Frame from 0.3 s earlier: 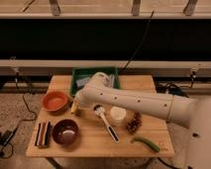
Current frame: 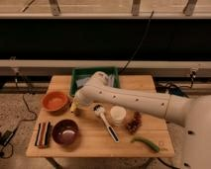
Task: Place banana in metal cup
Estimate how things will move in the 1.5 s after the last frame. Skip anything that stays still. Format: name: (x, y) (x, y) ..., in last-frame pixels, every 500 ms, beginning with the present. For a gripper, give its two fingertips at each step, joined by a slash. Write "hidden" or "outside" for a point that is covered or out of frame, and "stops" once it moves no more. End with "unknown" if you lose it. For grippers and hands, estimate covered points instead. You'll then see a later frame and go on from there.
robot's right gripper: (76, 107)/(75, 106) (79, 108)/(73, 104) (84, 113)/(68, 99) (85, 112)/(68, 98)

